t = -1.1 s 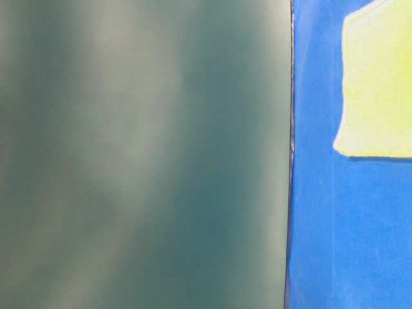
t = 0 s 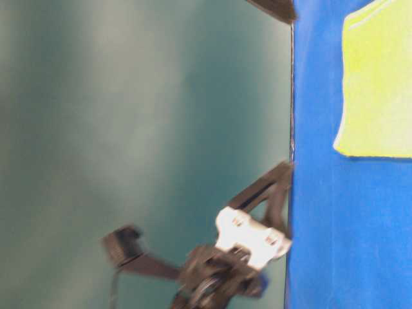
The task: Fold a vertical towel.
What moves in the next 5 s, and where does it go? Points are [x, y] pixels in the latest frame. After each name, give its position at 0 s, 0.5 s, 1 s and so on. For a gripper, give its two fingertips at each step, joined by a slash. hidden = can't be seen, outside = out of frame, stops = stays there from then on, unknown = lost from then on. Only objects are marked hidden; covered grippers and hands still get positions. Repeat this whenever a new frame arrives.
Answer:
yellow towel: [380, 81] [380, 81] [379, 81] [375, 82] [359, 88] [344, 87] [350, 83] [388, 79] stops
left gripper: [291, 166]/[285, 162] [351, 142]/[345, 138] [355, 139]/[350, 136] [346, 142]/[342, 139] [308, 143]/[303, 140] [279, 147]/[275, 143] [308, 150]/[302, 146] [409, 142]/[403, 137] [411, 142]/[411, 138] [411, 157]/[409, 145] outside
right gripper: [295, 18]/[291, 23] [355, 34]/[350, 39] [358, 38]/[354, 42] [349, 40]/[345, 44] [314, 46]/[311, 50] [280, 46]/[276, 49] [300, 23]/[296, 26] [387, 0]/[382, 0] [398, 0]/[392, 1] outside outside

